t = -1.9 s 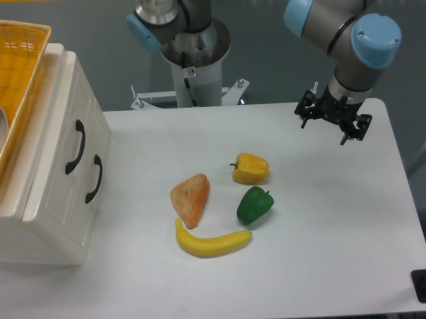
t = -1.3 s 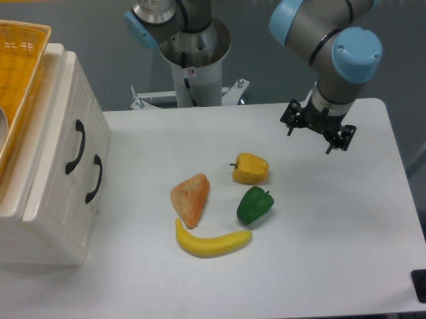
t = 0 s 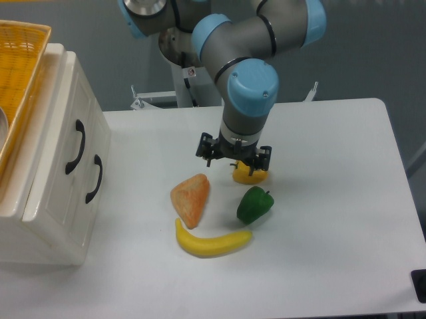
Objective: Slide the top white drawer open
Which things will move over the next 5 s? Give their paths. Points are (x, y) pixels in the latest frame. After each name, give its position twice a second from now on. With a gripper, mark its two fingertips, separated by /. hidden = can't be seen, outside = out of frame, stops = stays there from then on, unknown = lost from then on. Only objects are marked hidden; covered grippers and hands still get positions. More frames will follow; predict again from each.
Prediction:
gripper: (246, 172)/(208, 164) (218, 177)/(180, 168) (194, 172)/(156, 166) (165, 159)/(126, 151) (146, 156)/(105, 149) (134, 151)/(93, 149) (123, 152)/(82, 147) (123, 155)/(81, 148) (122, 154)/(81, 148) (123, 154)/(82, 149) (120, 152)/(80, 147)

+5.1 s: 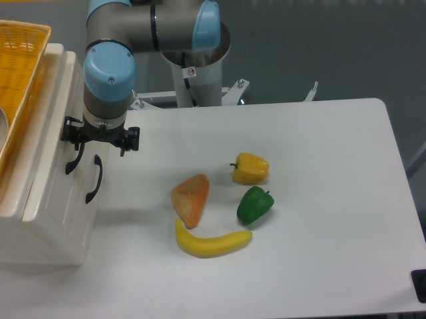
top white drawer: (59, 148) (57, 148) (57, 148) (57, 148) (59, 148) (62, 149) (67, 149) (70, 150) (75, 151) (82, 152) (85, 152)
gripper: (120, 152)/(80, 147) (119, 153)/(78, 147) (119, 154)/(78, 148) (120, 155)/(80, 150) (121, 156)/(81, 150) (130, 157)/(90, 152) (141, 159)/(101, 155) (148, 162)/(109, 155) (155, 164)/(116, 155) (173, 166)/(135, 156) (186, 166)/(147, 157)

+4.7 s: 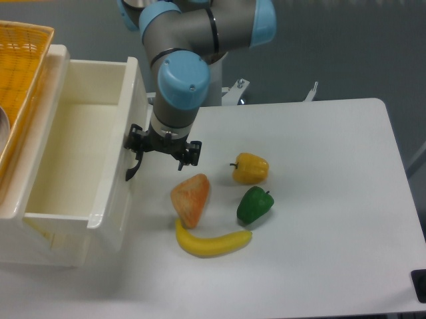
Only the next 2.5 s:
top white drawer: (84, 152) (86, 152) (88, 153) (90, 153) stops
gripper: (179, 166)/(140, 156) (188, 166)/(149, 158) (189, 167)/(150, 159) (191, 166)/(153, 158) (199, 164)/(161, 157) (200, 164)/(162, 157)

